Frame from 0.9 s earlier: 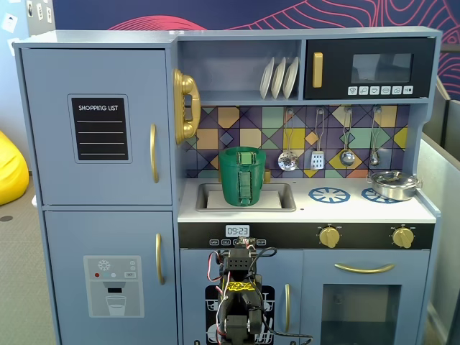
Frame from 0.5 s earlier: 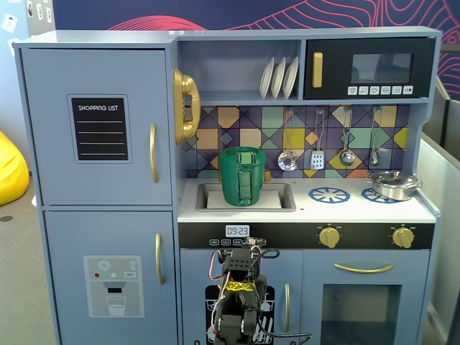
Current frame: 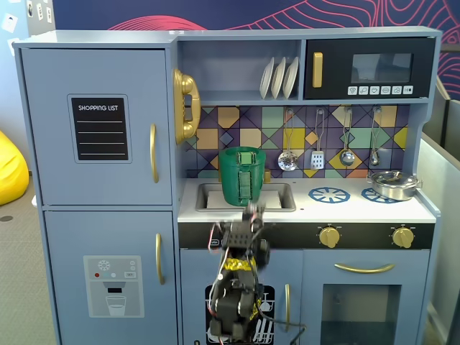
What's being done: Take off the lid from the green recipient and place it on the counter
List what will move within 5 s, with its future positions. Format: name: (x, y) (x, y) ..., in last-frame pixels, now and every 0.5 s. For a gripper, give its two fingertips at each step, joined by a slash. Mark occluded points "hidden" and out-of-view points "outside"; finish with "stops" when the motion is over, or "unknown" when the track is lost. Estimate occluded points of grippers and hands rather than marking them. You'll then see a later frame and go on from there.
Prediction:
green round lid: (242, 156) (242, 156) (242, 156) (242, 156) (242, 156) (242, 156) (244, 146) (284, 153) (337, 178) (337, 196) (335, 199)
black robot gripper: (250, 222)/(256, 223) (245, 183)/(253, 184) (233, 170)/(253, 171) (228, 163)/(254, 163) (231, 158)/(252, 159) (237, 156)/(252, 157) (240, 149)/(253, 150) (276, 157)/(289, 159) (325, 178)/(337, 182) (324, 194)/(337, 198) (316, 197)/(335, 202)

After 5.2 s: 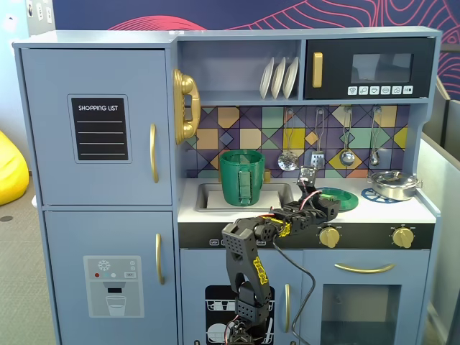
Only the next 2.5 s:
black robot gripper: (311, 197)/(335, 203) (291, 199)/(315, 205) (267, 216)/(280, 219) (253, 231)/(260, 232) (247, 242)/(253, 243) (241, 253)/(246, 253)

